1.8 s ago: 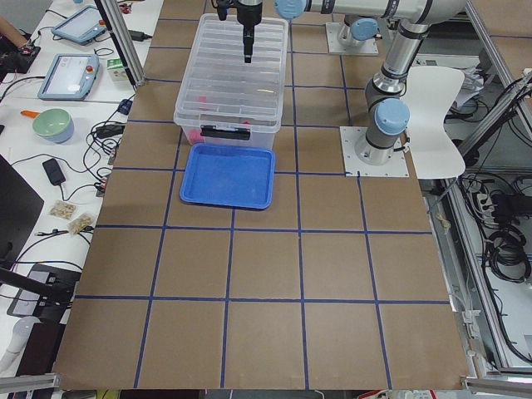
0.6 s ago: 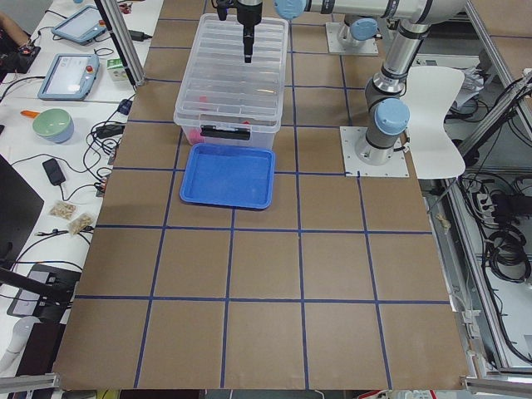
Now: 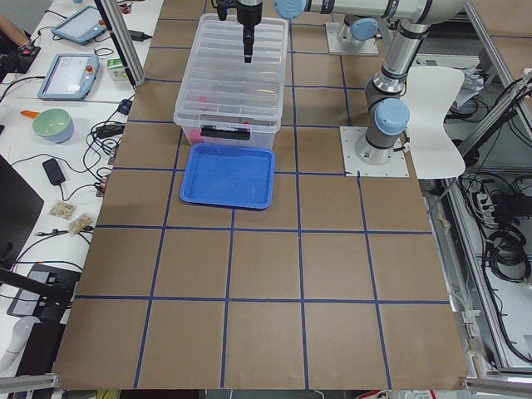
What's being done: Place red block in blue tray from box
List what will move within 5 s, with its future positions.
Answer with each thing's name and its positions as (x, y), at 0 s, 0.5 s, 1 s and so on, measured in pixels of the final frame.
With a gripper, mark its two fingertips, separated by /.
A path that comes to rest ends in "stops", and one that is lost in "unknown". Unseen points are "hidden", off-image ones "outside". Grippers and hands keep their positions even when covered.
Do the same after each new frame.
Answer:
clear plastic box lid: (235, 69) (236, 68) (236, 67) (236, 64) (237, 62) (237, 57) (238, 50) (239, 44) (240, 40) (240, 36) (240, 36)
black robot gripper: (248, 63)/(248, 59) (248, 63)/(248, 59) (248, 63)/(248, 59) (248, 63)/(248, 59) (248, 63)/(248, 59) (248, 63)/(248, 59) (248, 64)/(248, 60) (247, 66)/(247, 62) (244, 71)/(244, 66) (241, 75)/(241, 71) (237, 90)/(237, 86)

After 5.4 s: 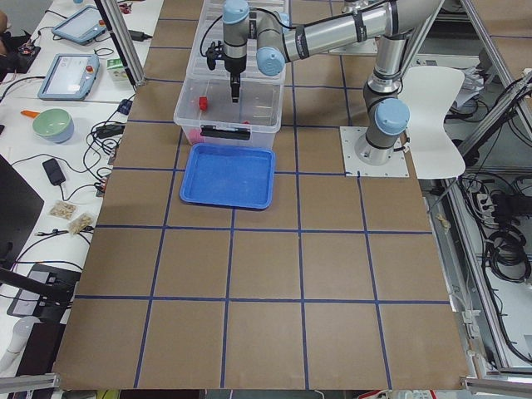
red block: (245, 126) (245, 126) (245, 126) (245, 126) (245, 126) (242, 118) (238, 106) (233, 99) (229, 125) (225, 151) (224, 173)
black robot gripper: (235, 102)/(235, 97) (240, 113)/(241, 108) (245, 123)/(246, 118) (245, 125)/(248, 121) (245, 127)/(250, 123) (243, 121)/(247, 117) (241, 110)/(241, 105) (239, 104)/(235, 98) (232, 131)/(229, 125) (226, 157)/(225, 151) (223, 178)/(224, 172)

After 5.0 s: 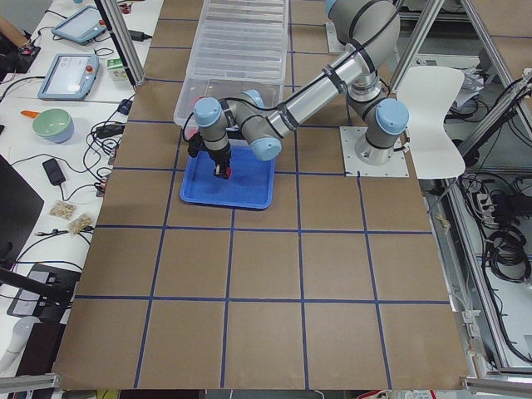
clear plastic box lid: (240, 36) (240, 36) (240, 37) (240, 39) (239, 43) (238, 50) (237, 57) (237, 61) (236, 65) stops
black robot gripper: (223, 177)/(224, 171) (223, 185)/(224, 179) (223, 167)/(224, 161) (224, 147)/(225, 141) (230, 119)/(230, 113) (242, 81)/(242, 77) (245, 69)/(245, 65) stops

